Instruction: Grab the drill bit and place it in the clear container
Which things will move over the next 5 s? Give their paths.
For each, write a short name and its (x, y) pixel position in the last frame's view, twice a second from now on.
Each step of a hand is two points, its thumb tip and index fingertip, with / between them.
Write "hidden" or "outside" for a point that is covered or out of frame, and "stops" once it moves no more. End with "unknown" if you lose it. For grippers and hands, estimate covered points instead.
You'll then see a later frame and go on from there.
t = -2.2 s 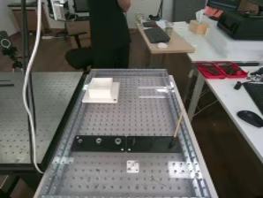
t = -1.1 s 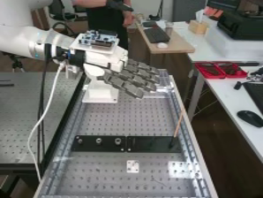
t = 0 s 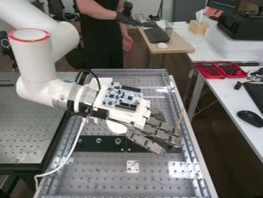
five-fingered robot hand: (151, 120)/(164, 121) (154, 123)/(166, 123) (157, 126)/(167, 126) (158, 128)/(168, 128) (157, 130)/(166, 130) (156, 132)/(164, 132) (155, 133)/(161, 133) (155, 134)/(160, 134) (155, 135)/(160, 135) (157, 129)/(163, 129) (162, 121)/(168, 121)
black-gloved human hand: (136, 21)/(143, 25) (138, 24)/(145, 27) (139, 26)/(146, 29) (140, 28)/(146, 31) (139, 29)/(146, 32) (139, 30)/(145, 33) (139, 31)/(145, 33) (139, 31)/(145, 33) (139, 31)/(145, 33) (140, 27)/(146, 29) (141, 20)/(148, 21)

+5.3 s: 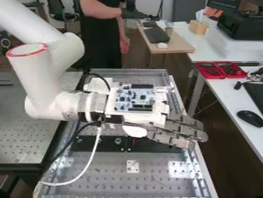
five-fingered robot hand: (164, 115)/(171, 115) (165, 73)/(172, 71) (165, 39)/(172, 35) (165, 36)/(172, 33) (160, 61)/(166, 61) (157, 81)/(163, 80) (155, 80)/(167, 78) (156, 66)/(172, 61) (149, 47)/(166, 43) (140, 38)/(158, 33) (138, 35)/(157, 31)
black-gloved human hand: (142, 16)/(149, 17) outside outside (143, 4)/(149, 2) (143, 14)/(149, 15) (142, 19)/(148, 20) (142, 17)/(150, 19) (135, 6)/(143, 7) outside outside outside
bare human hand: (129, 43)/(127, 53) outside outside outside (132, 41)/(130, 48) (134, 40)/(132, 48) (134, 40)/(132, 48) (147, 34)/(153, 32) (150, 37)/(157, 35) (150, 35)/(157, 34) outside

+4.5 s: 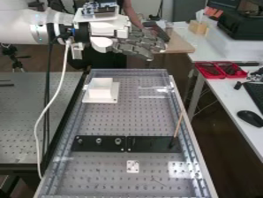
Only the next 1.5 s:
five-fingered robot hand: (140, 38)/(158, 33) (138, 35)/(157, 31) (134, 34)/(153, 30) (129, 33)/(148, 28)

